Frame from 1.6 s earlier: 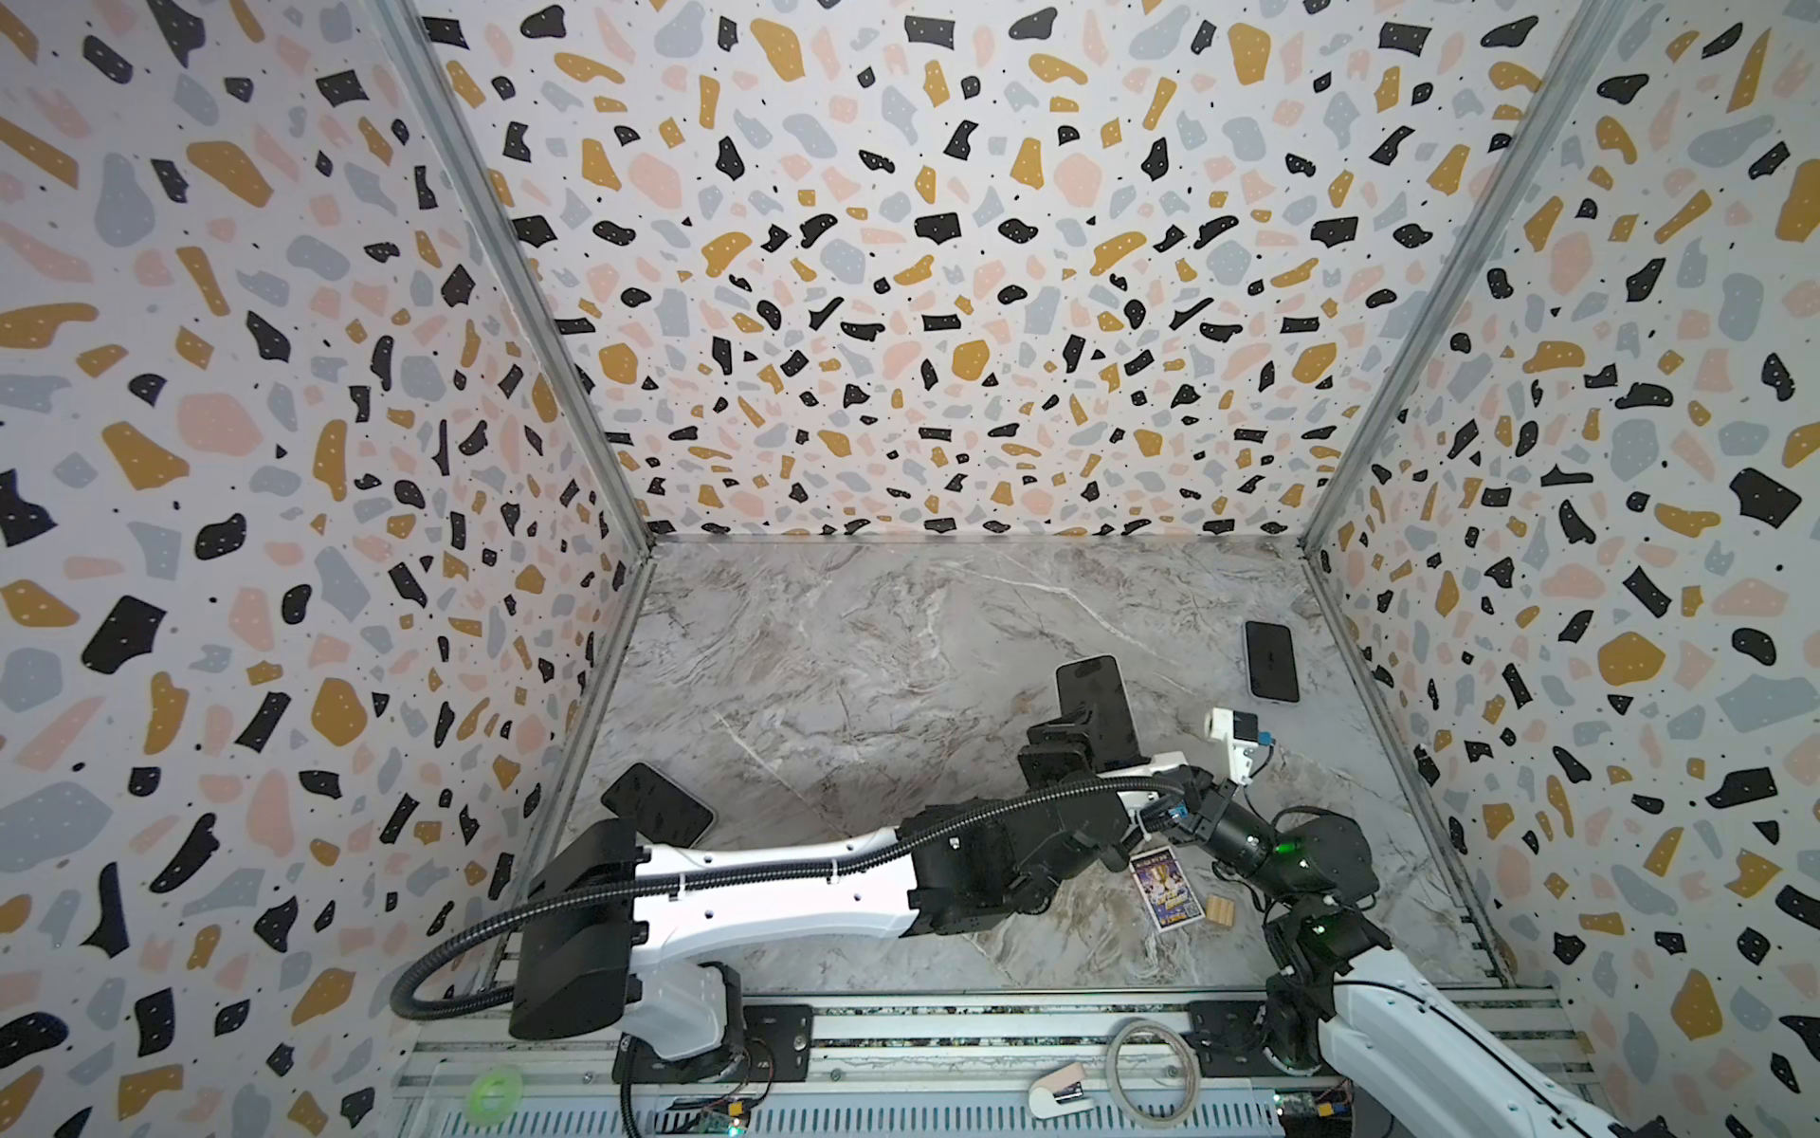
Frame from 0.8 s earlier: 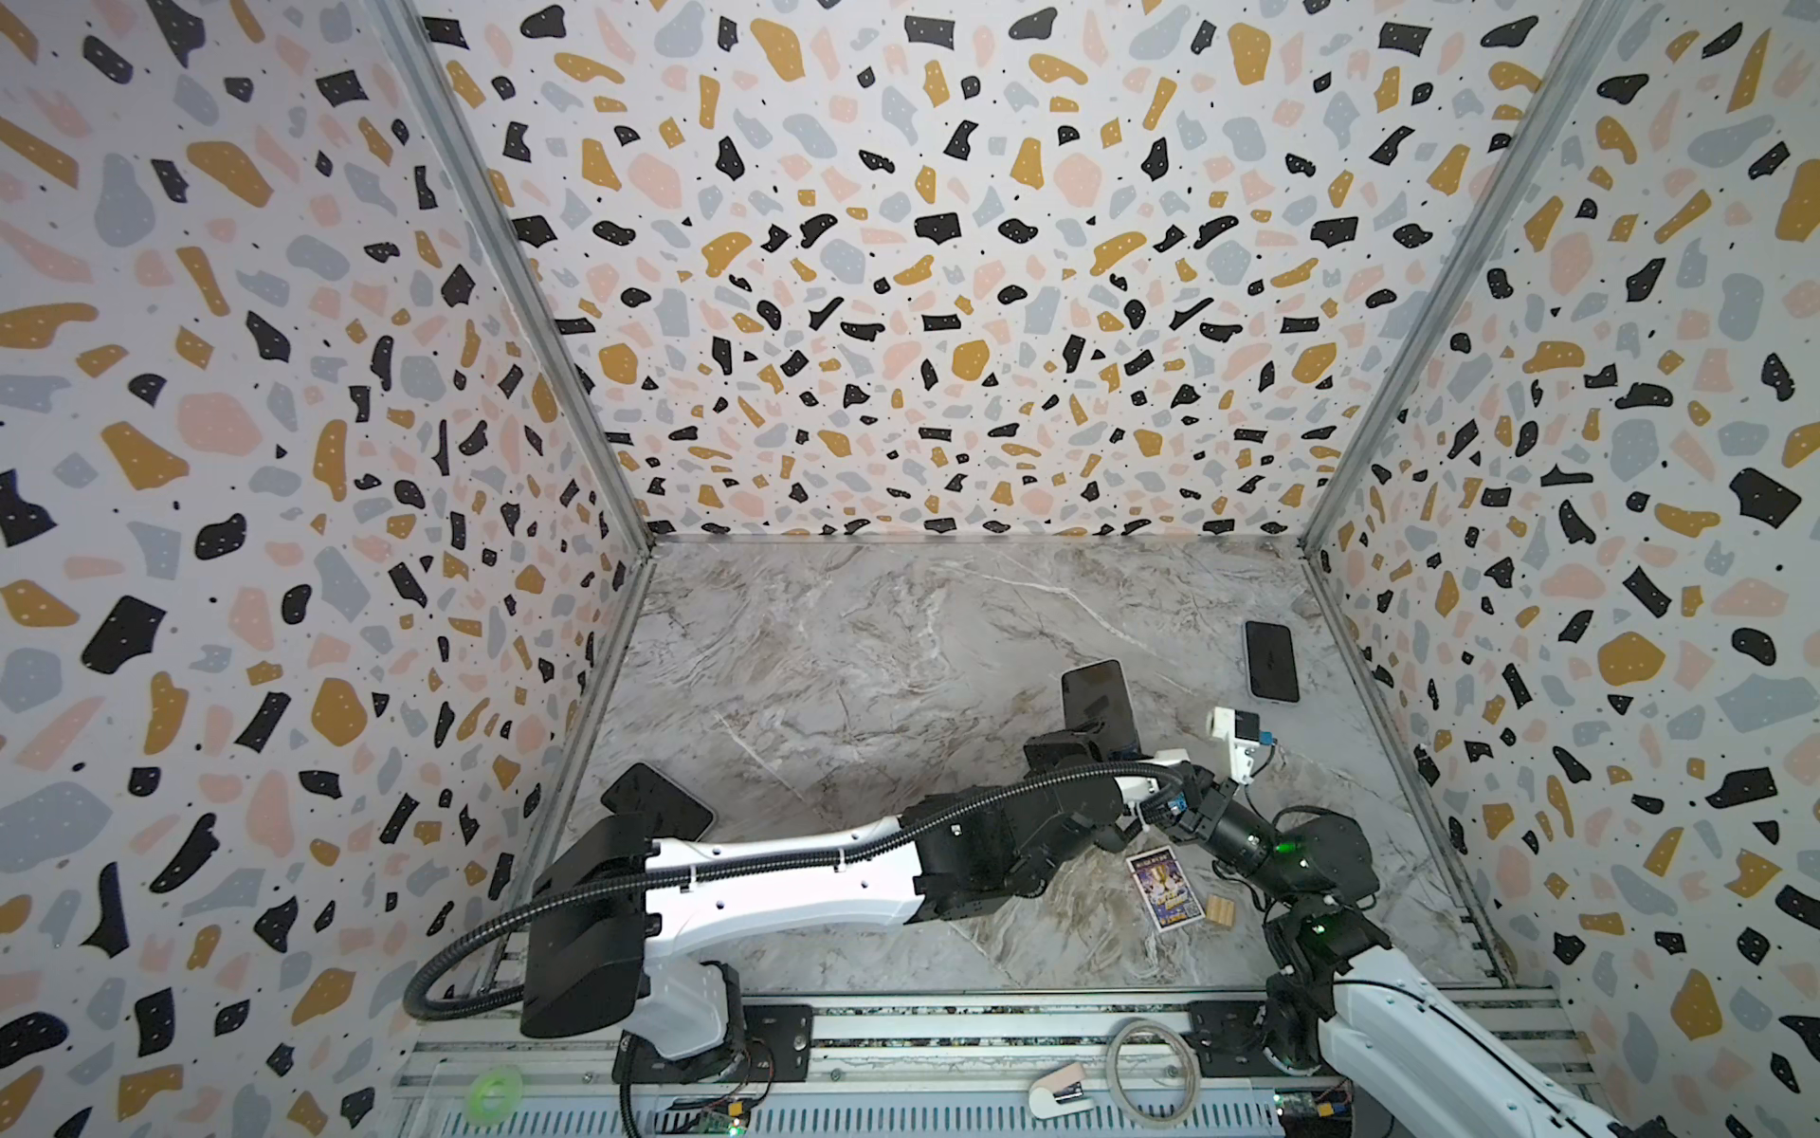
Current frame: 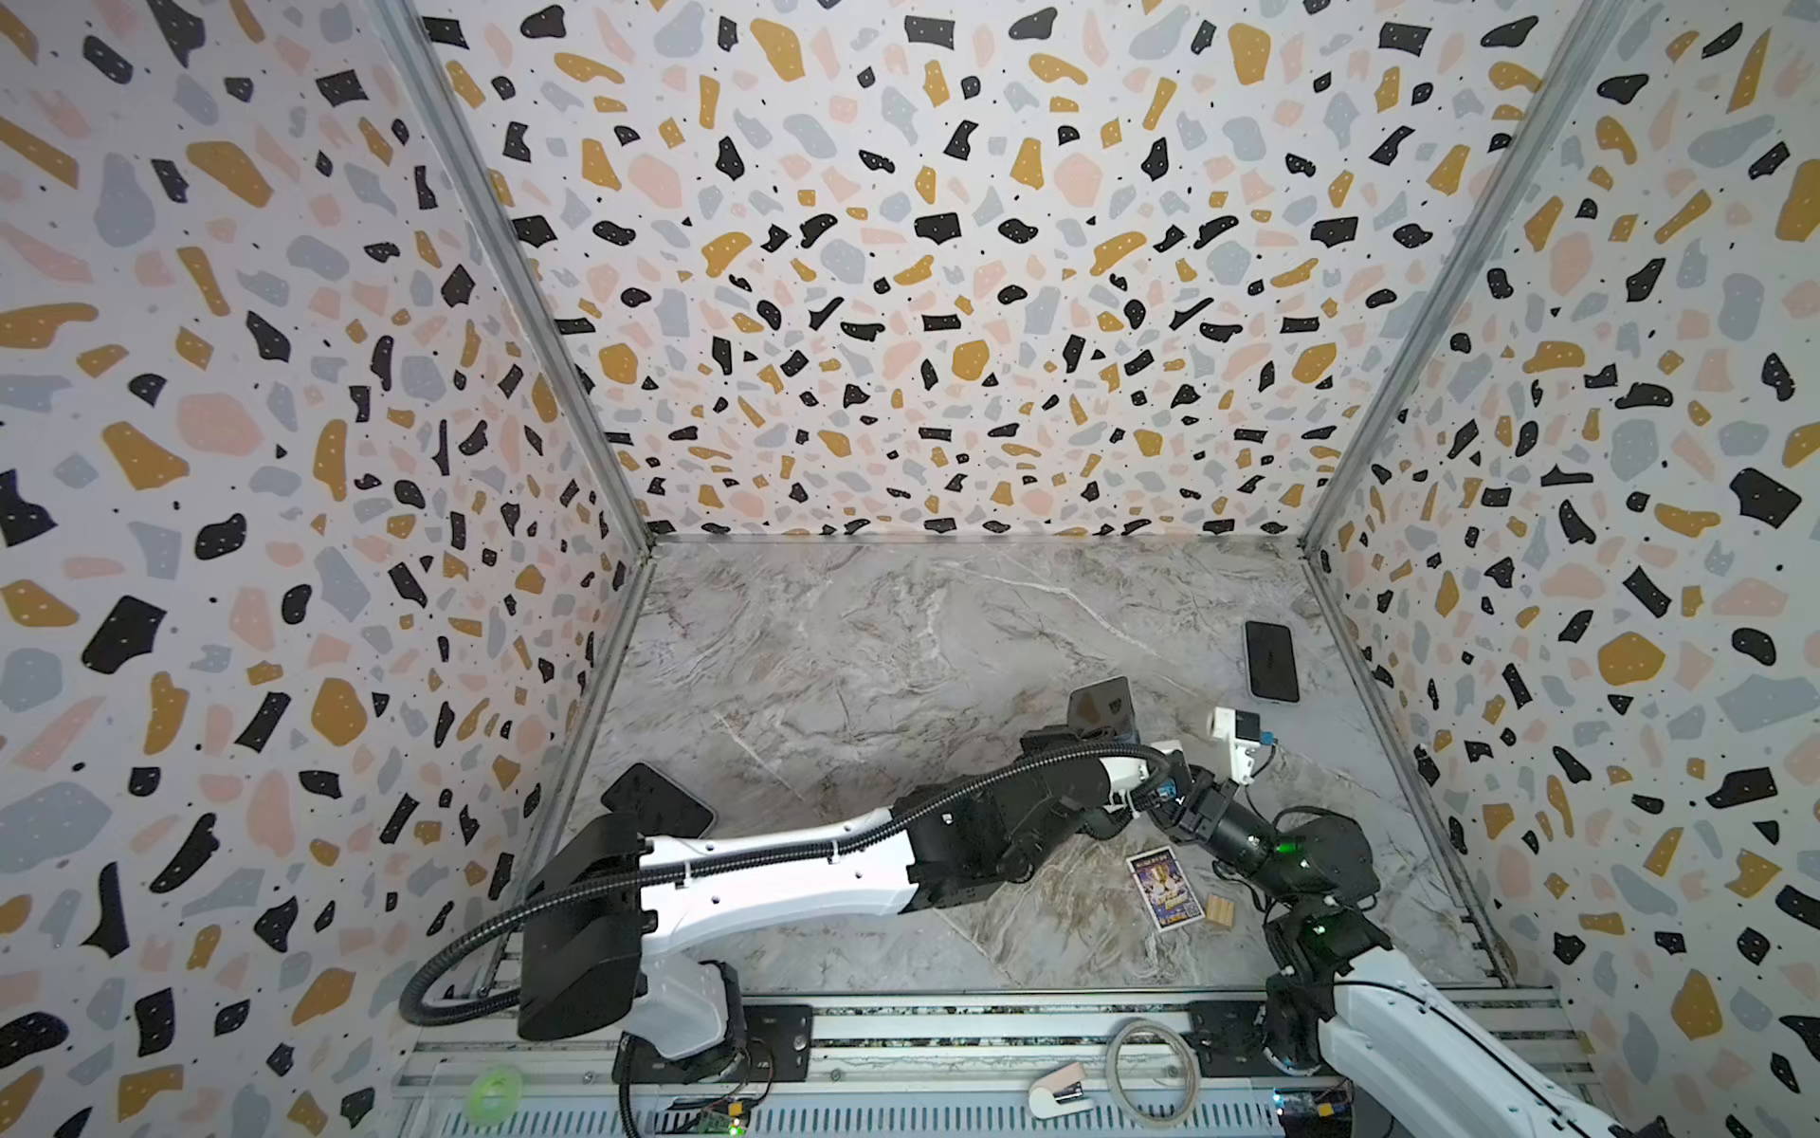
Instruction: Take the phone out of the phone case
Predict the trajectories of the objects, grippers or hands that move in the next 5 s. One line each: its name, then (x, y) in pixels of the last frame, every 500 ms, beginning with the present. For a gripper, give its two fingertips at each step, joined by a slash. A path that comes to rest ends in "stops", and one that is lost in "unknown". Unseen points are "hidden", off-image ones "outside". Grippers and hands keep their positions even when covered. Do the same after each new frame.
black phone: (1103, 725) (1086, 719) (1066, 720) (1041, 737) (991, 796) (977, 821) (972, 836) stops
light blue phone case: (1103, 725) (1095, 720) (1088, 717) (1086, 717) (1084, 719) (1070, 753) (1053, 794) (1040, 822) (1035, 831) stops
robot's left gripper: (1108, 727)/(1113, 738) (1095, 724)/(1098, 732) (1075, 712)/(1079, 720) (1043, 733)/(1047, 740) (997, 799)/(1000, 806) (986, 839)/(988, 846) (984, 859)/(985, 866) (984, 862)/(985, 869) (984, 869)/(987, 891) (980, 865)/(986, 902) (972, 824)/(1004, 879)
robot's right gripper: (1121, 759)/(1119, 760) (1118, 760)/(1117, 761) (1113, 765)/(1112, 767) (1110, 766)/(1110, 769) (1107, 762)/(1107, 765) (1082, 798)/(1084, 801) (1071, 841)/(1073, 845) (1065, 859)/(1068, 863) (1060, 868)/(1063, 872) (1056, 873)/(1059, 876) (1051, 885)/(1054, 889)

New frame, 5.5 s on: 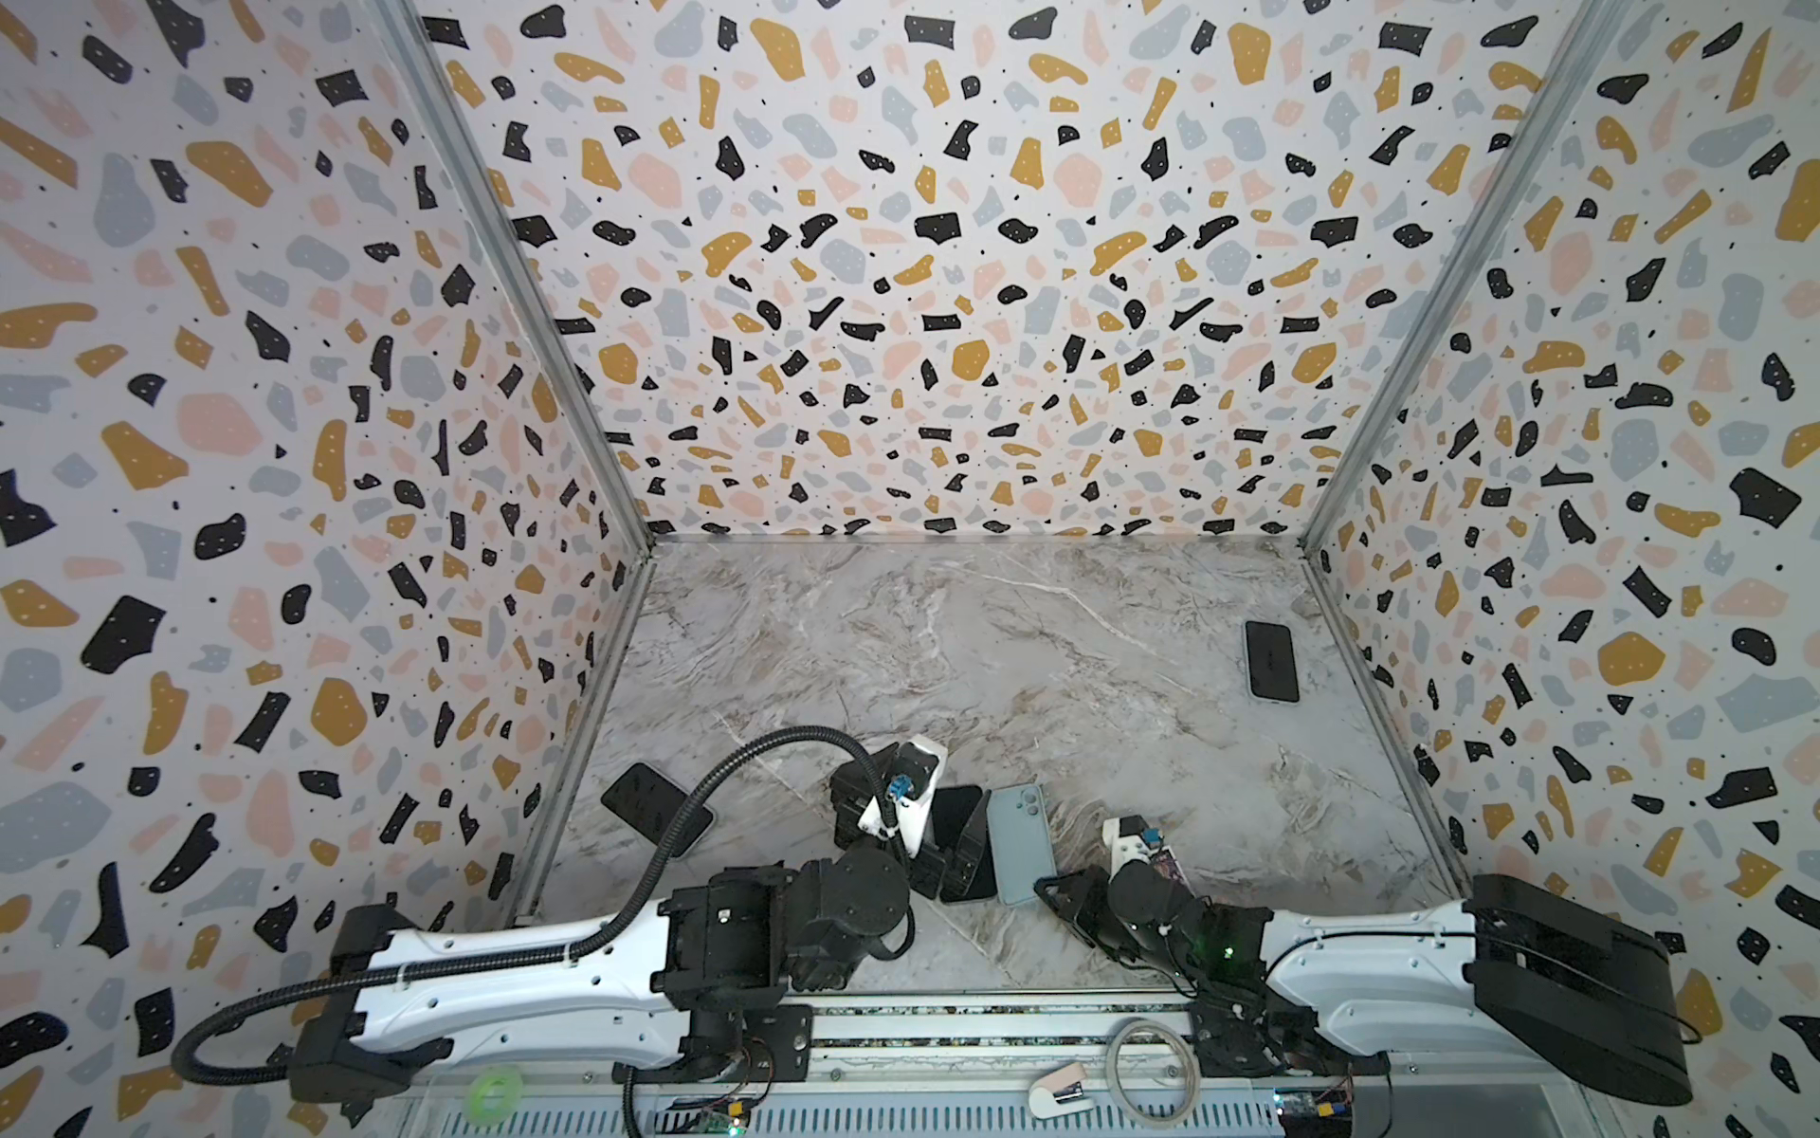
black phone: (961, 842) (916, 846) (873, 848) stops
light blue phone case: (1021, 845) (973, 846) (931, 848) stops
robot's left gripper: (898, 747)/(986, 791) (872, 743)/(964, 773) (840, 738)/(934, 763) (846, 740)/(940, 766) (849, 737)/(943, 763) (849, 735)/(943, 760) (854, 730)/(946, 750) (875, 736)/(957, 736) (900, 752)/(979, 749) (900, 730)/(982, 736) (913, 727)/(990, 738)
robot's right gripper: (1038, 887)/(1042, 891) (990, 886)/(994, 890) (936, 896)/(940, 900) (934, 888)/(944, 899) (916, 864)/(950, 900) (921, 872)/(960, 909) (972, 861)/(1022, 881) (1088, 824)/(1164, 834) (1174, 733)/(1260, 747) (1166, 637)/(1239, 643) (1212, 652)/(1278, 659)

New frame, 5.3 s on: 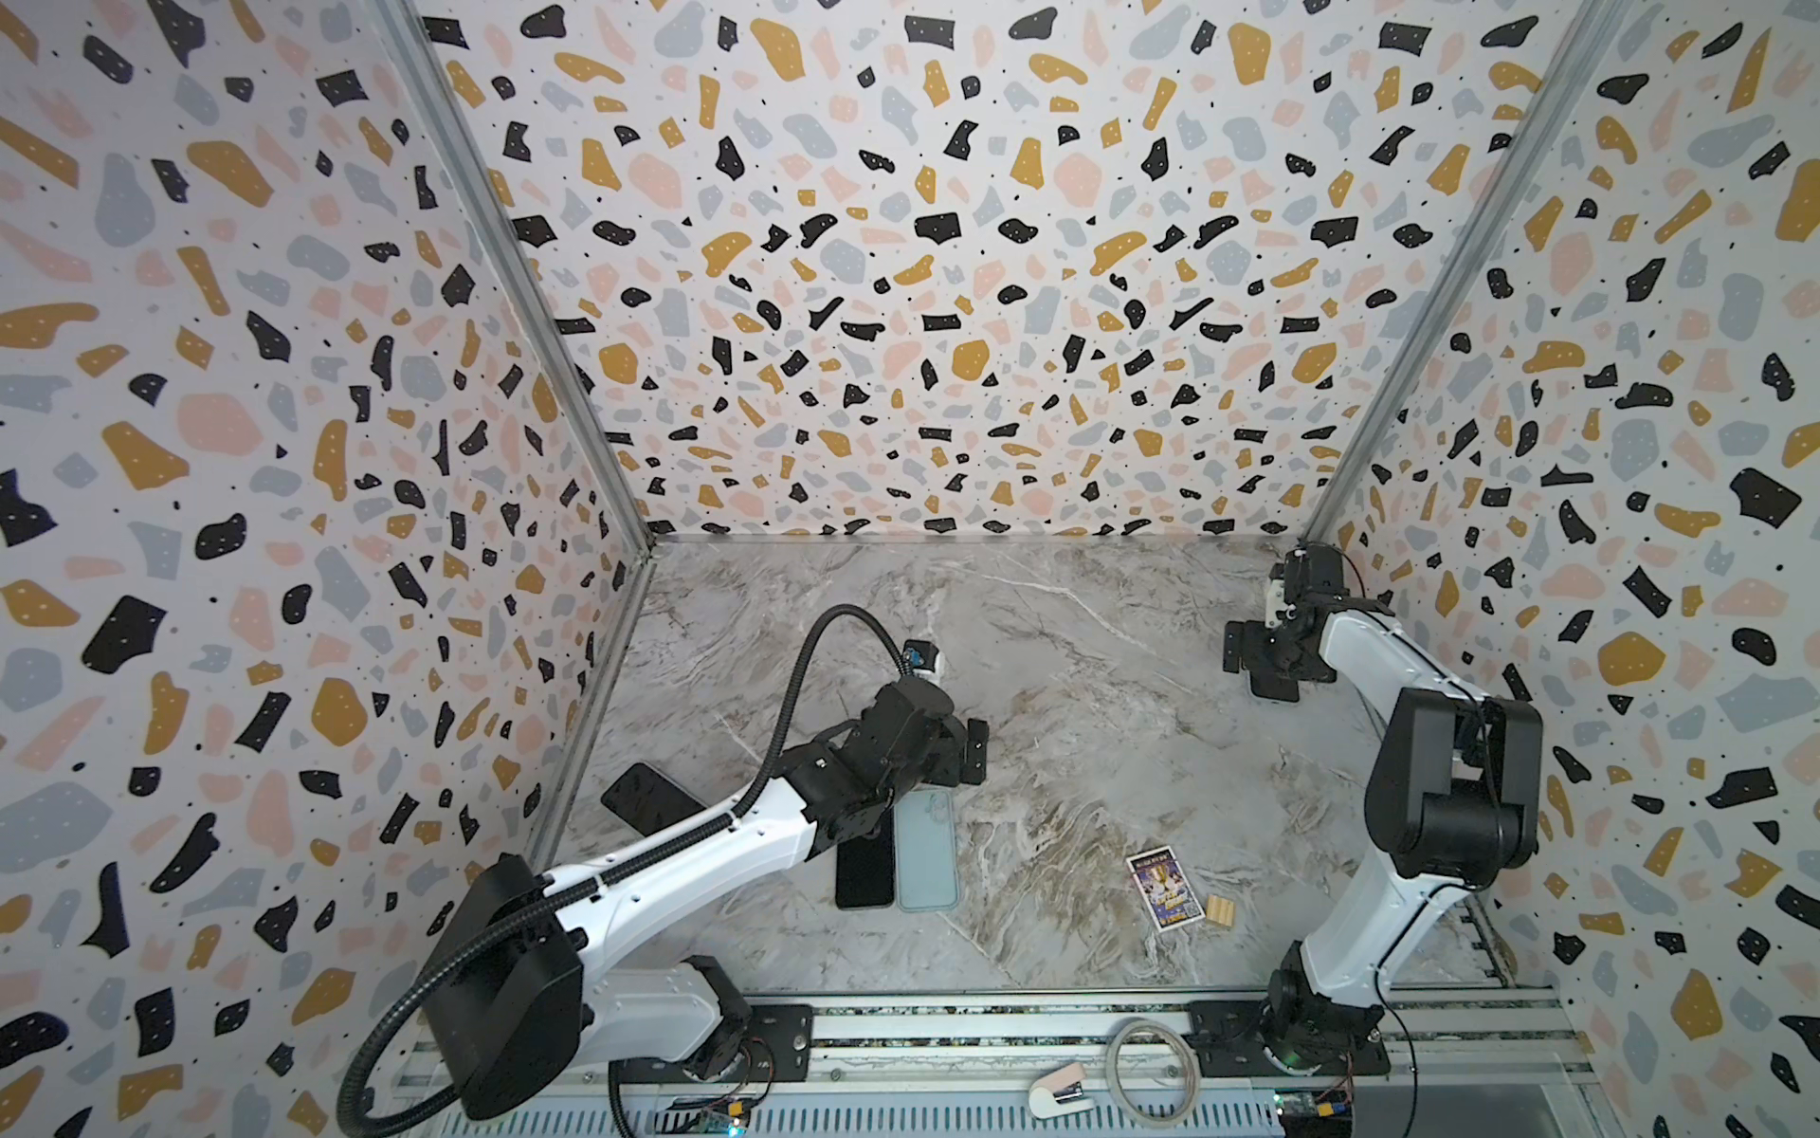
black phone in white case: (1271, 660) (1271, 660) (1271, 660) (1271, 660) (1271, 660) (1271, 658) (1261, 657) (1230, 664) (1188, 681) stops
robot's left gripper: (911, 722)/(986, 732) (913, 722)/(986, 733) (915, 720)/(988, 730) (914, 718)/(987, 729) (913, 717)/(986, 728) (914, 718)/(986, 728) (913, 716)/(985, 724) (950, 717)/(1013, 712) (1022, 706)/(1065, 681) (1022, 687)/(1063, 658) (976, 671)/(1032, 654)
robot's right gripper: (1229, 655)/(1294, 663) (1244, 693)/(1310, 704) (1245, 687)/(1309, 699) (1241, 696)/(1303, 708) (1243, 683)/(1300, 693) (1247, 660)/(1294, 669) (1246, 663)/(1294, 672) (1222, 665)/(1271, 672) (1155, 660)/(1177, 658) (1141, 667)/(1201, 660) (1168, 674)/(1229, 667)

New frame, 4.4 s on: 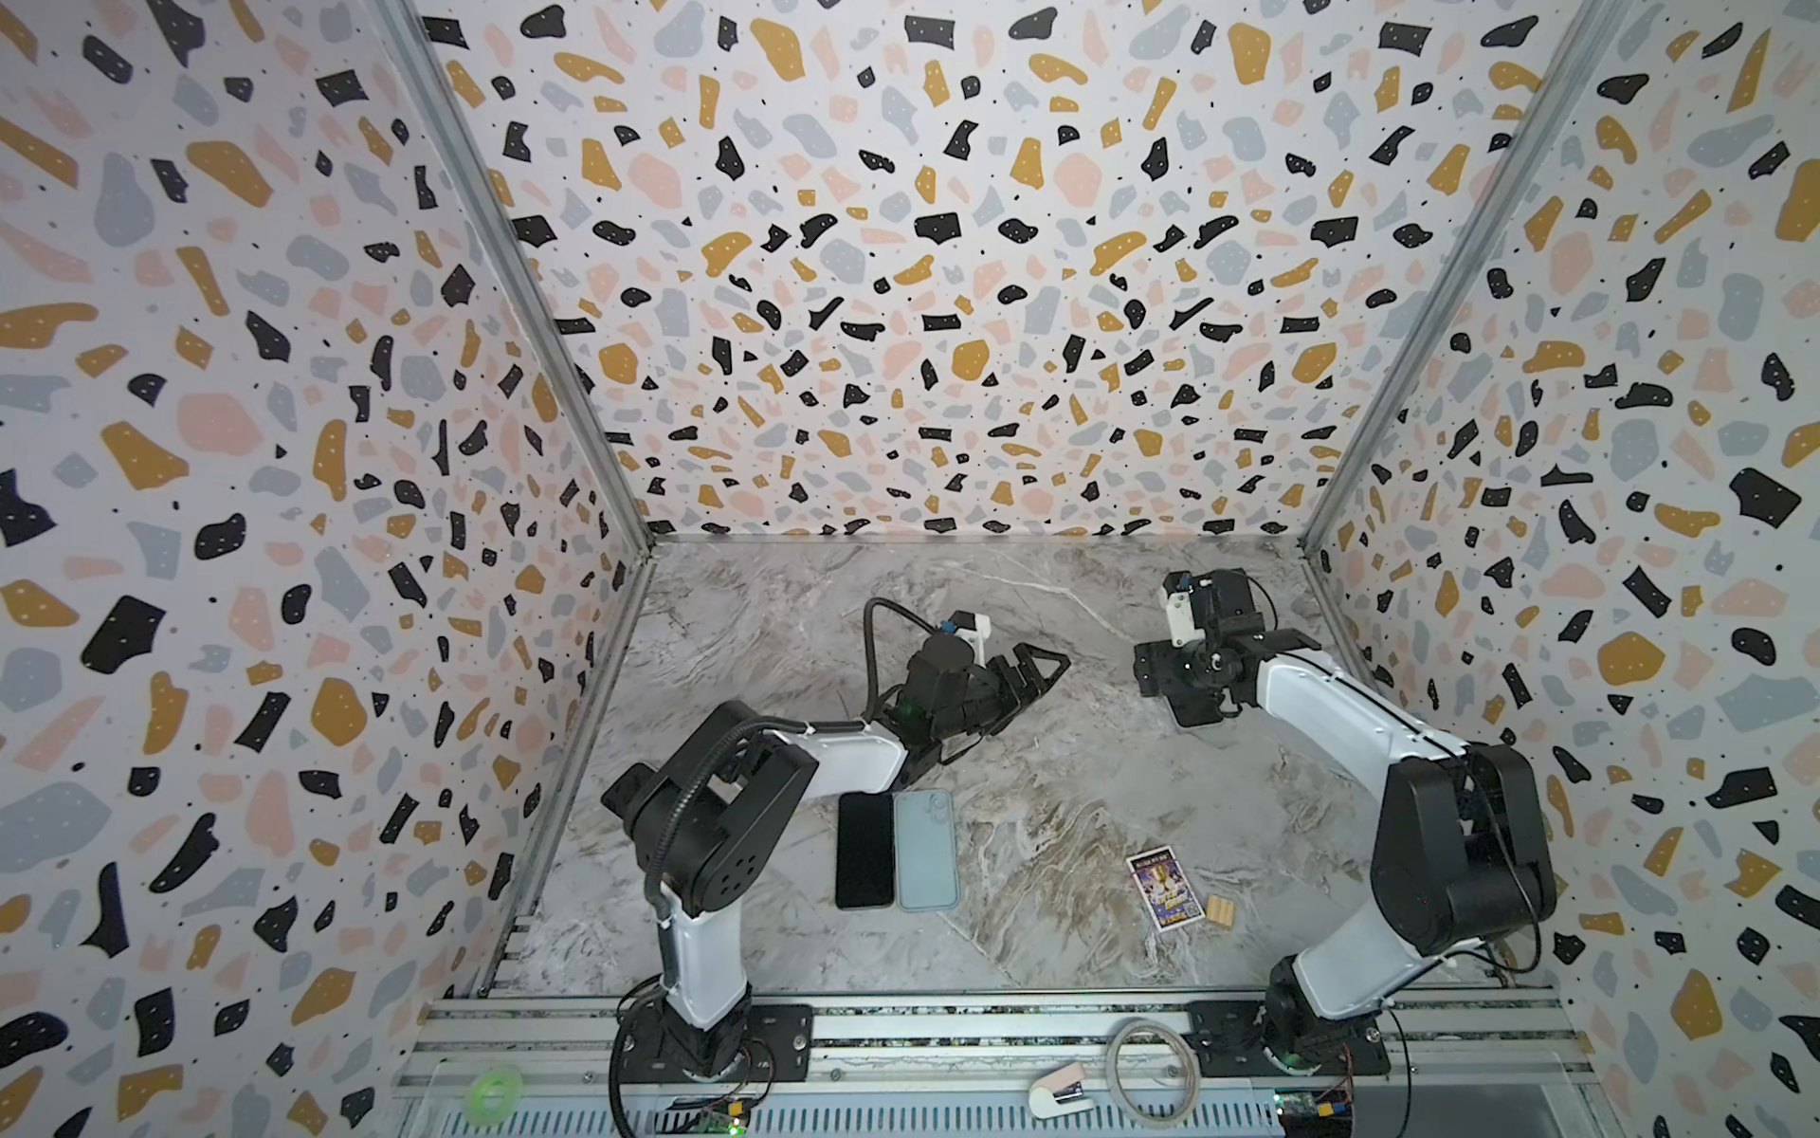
black phone in white case: (1186, 683) (1186, 683) (1186, 683) (1186, 683) (1185, 683) (1184, 683) (1163, 685) (1129, 688) (1095, 691) (1069, 713) (1061, 715)
robot's left gripper: (1032, 695)/(1070, 664) (981, 666)/(1036, 647) (970, 676)/(1028, 660) (967, 682)/(1026, 667) (967, 684)/(1026, 668) (971, 682)/(1028, 666) (1005, 699)/(1051, 678) (1027, 710)/(1064, 683) (1040, 712)/(1073, 681) (1043, 703)/(1066, 679) (1048, 697)/(1056, 687)
robot's right gripper: (1137, 669)/(1193, 662) (1166, 683)/(1228, 676) (1162, 683)/(1222, 676) (1157, 689)/(1215, 683) (1158, 691)/(1209, 686) (1159, 692)/(1204, 686) (1150, 692)/(1195, 687) (1118, 700)/(1160, 697) (1072, 703)/(1110, 694) (1039, 723)/(1075, 709) (1038, 729)/(1074, 716)

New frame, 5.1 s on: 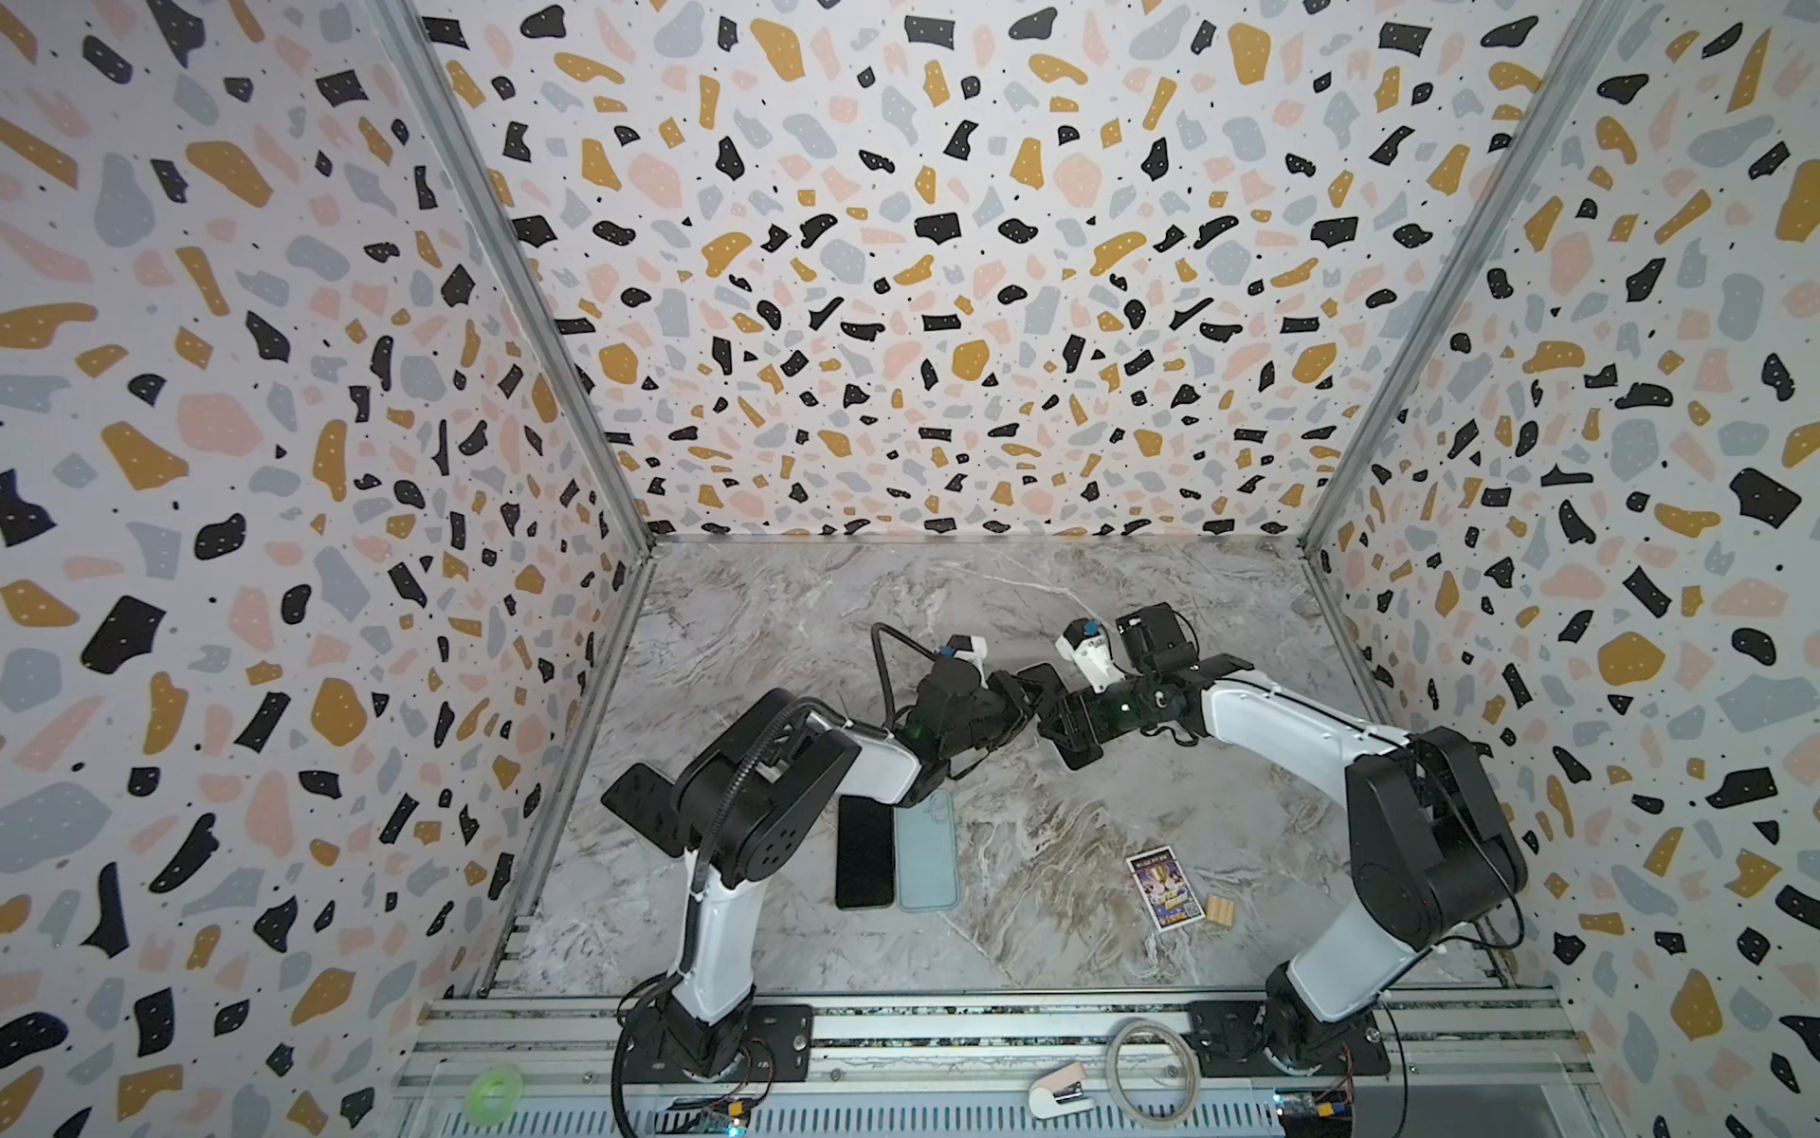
black phone in white case: (1061, 714) (1061, 711) (1029, 637) (1001, 592) (1009, 609) (1006, 626) (1001, 638) (1001, 640) (1004, 640) stops
robot's left gripper: (1048, 697)/(1053, 690) (1046, 692)/(1049, 688) (1013, 614)/(1016, 611) (971, 558)/(972, 557) (979, 579)/(980, 578) (977, 594)/(978, 593) (970, 609)/(971, 608) (967, 609)/(968, 608) (970, 610)/(970, 609) (983, 606)/(983, 604) (995, 607)/(994, 604)
robot's right gripper: (1038, 729)/(1074, 716) (1043, 726)/(1081, 711) (1117, 685)/(1149, 664) (1097, 767)/(1094, 718) (1024, 783)/(1025, 727) (1032, 767)/(1032, 720) (1043, 729)/(1042, 702) (1033, 729)/(1032, 713) stops

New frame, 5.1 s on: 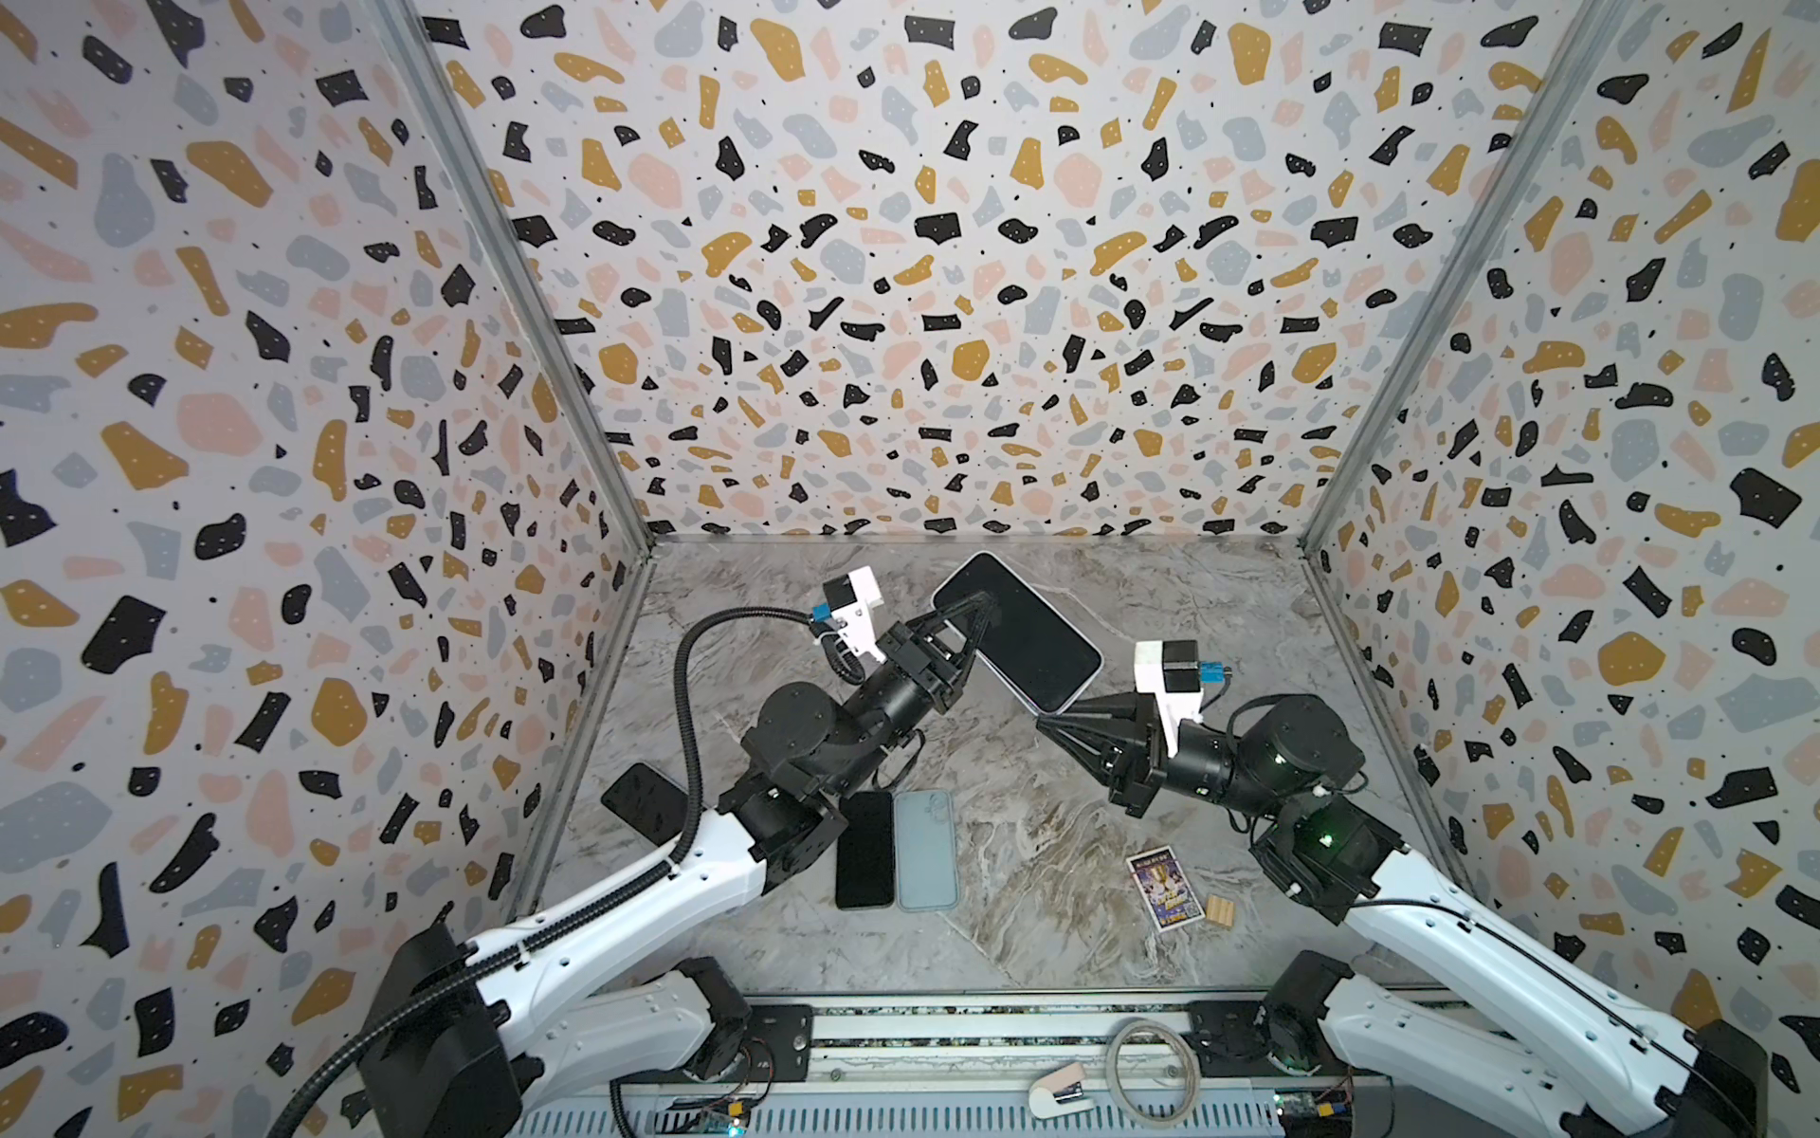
black phone in white case: (1015, 632) (1023, 638) (1054, 663) (1061, 657) (1061, 652) (1061, 652) (1061, 652) (1072, 627) (1080, 592) (1078, 569) (1081, 569)
robot's left gripper: (994, 605)/(994, 601) (997, 605)/(997, 602) (1034, 628)/(1035, 626) (1042, 613)/(1040, 612) (1045, 610)/(1042, 609) (1044, 609)/(1041, 609) (1045, 610)/(1042, 609) (1061, 590)/(1057, 588) (1068, 549)/(1062, 547) (1065, 528)/(1058, 526) (1069, 530)/(1063, 528)
robot's right gripper: (1036, 723)/(1037, 714) (1041, 718)/(1045, 703) (1115, 729)/(1129, 693) (1156, 714)/(1145, 689) (1133, 727)/(1117, 706) (1127, 719)/(1119, 707) (1127, 710)/(1123, 704) (1139, 698)/(1136, 692) (1144, 667)/(1141, 658) (1141, 628)/(1138, 621) (1146, 630)/(1143, 623)

